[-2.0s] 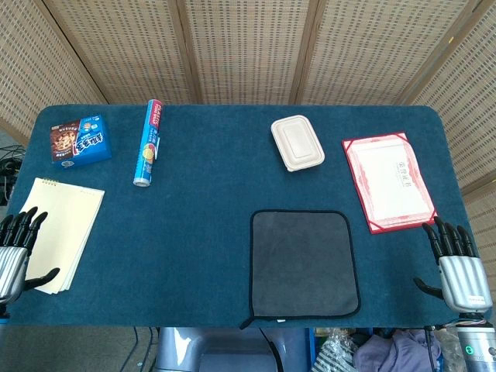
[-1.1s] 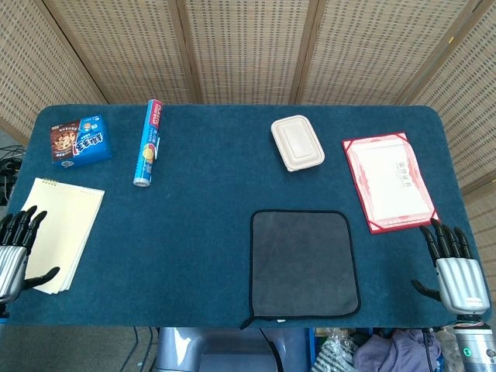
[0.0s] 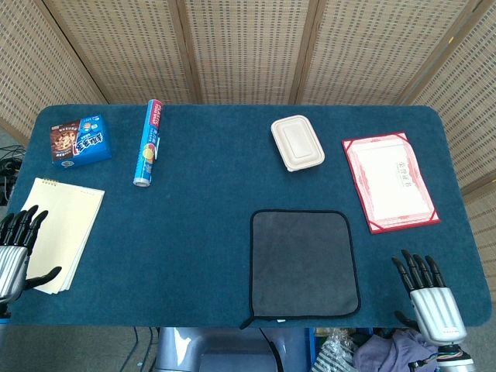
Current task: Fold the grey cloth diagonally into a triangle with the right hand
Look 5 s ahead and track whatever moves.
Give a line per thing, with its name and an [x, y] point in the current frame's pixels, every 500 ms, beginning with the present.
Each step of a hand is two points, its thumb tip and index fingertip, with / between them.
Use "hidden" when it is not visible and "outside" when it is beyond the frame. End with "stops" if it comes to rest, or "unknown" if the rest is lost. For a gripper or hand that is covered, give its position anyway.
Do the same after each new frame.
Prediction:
left robot hand: [60, 268]/[47, 212] [60, 268]/[47, 212] [64, 269]/[52, 213] [66, 269]/[56, 213] [69, 270]/[60, 214] [71, 270]/[61, 214] [71, 270]/[62, 214] [72, 270]/[63, 213] stops
right robot hand: [396, 313]/[394, 259] [371, 330]/[360, 277] [355, 329]/[350, 288] [349, 318]/[343, 288] [347, 311]/[342, 289] [348, 307]/[344, 290] [349, 303]/[346, 293] stops

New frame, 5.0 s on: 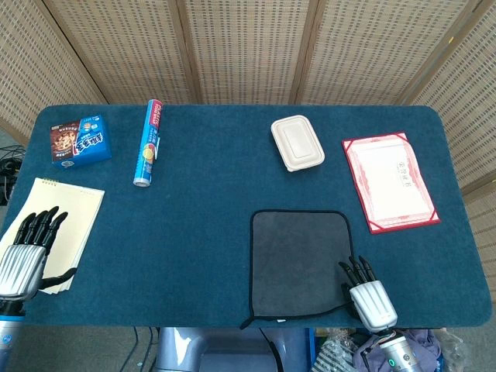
grey cloth with green underside: [303, 263] [302, 262] [299, 260] [294, 256] [290, 252] [288, 251] [286, 249] [285, 248] stops
left robot hand: [75, 269]/[67, 213] [75, 269]/[66, 213] [75, 269]/[66, 213] [76, 270]/[68, 214] [77, 270]/[70, 215] [77, 270]/[70, 215] [78, 270]/[71, 215] [79, 271]/[72, 215] [80, 271]/[75, 216] stops
right robot hand: [346, 300]/[345, 296] [338, 294]/[336, 290] [322, 278]/[320, 274] [310, 262]/[308, 259] [300, 250]/[298, 246] [291, 242]/[289, 239] [285, 239]/[283, 235] [279, 236]/[277, 232] [277, 230]/[274, 226] stops

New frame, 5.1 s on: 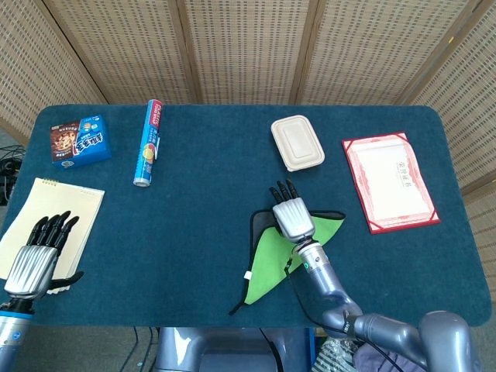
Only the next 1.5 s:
right robot hand: [278, 228]/[275, 222] [281, 231]/[269, 197] [293, 231]/[281, 193] [329, 252]/[319, 209]

